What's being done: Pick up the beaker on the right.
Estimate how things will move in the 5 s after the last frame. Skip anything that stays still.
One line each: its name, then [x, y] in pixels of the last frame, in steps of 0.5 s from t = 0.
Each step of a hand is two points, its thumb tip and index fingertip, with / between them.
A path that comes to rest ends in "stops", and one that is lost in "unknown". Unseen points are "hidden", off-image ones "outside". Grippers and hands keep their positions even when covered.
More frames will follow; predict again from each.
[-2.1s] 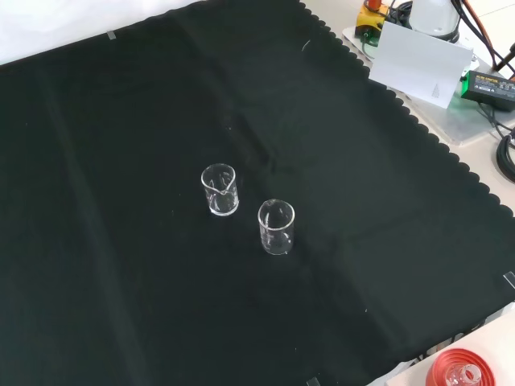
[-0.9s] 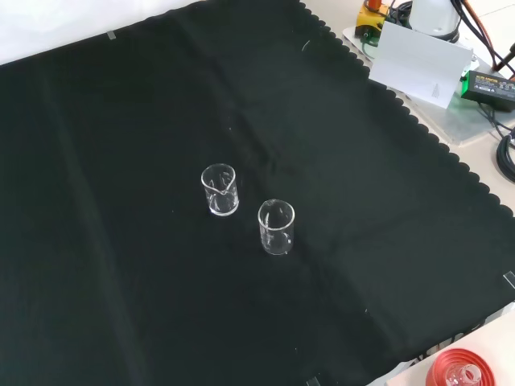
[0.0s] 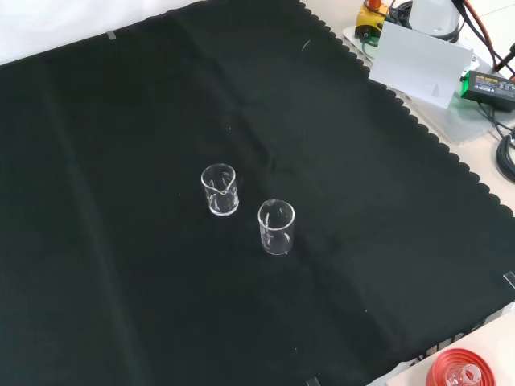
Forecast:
white five-fingered robot hand: outside outside [211, 56]/[151, 45] [201, 81]/[139, 72] [198, 107]/[137, 105] [208, 117]/[148, 121] [222, 123]/[163, 131] [238, 133]/[178, 142] [244, 144]/[184, 152] [240, 155]/[183, 164] [238, 160]/[182, 170]

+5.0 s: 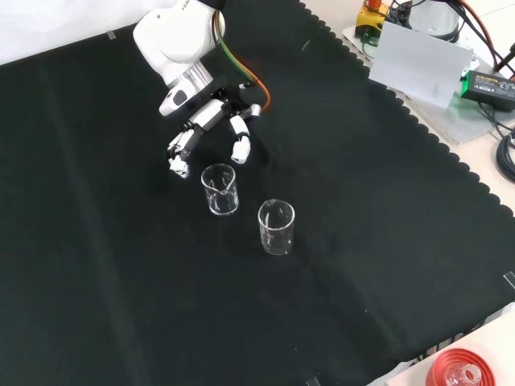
white five-fingered robot hand: [238, 160]/[182, 170] [239, 164]/[182, 175] [239, 169]/[183, 180] [241, 172]/[185, 183] [243, 175]/[188, 186] [245, 177]/[190, 188] [245, 179]/[191, 191] [244, 183]/[191, 195] [243, 186]/[196, 198] [241, 190]/[201, 202] [241, 190]/[205, 202]

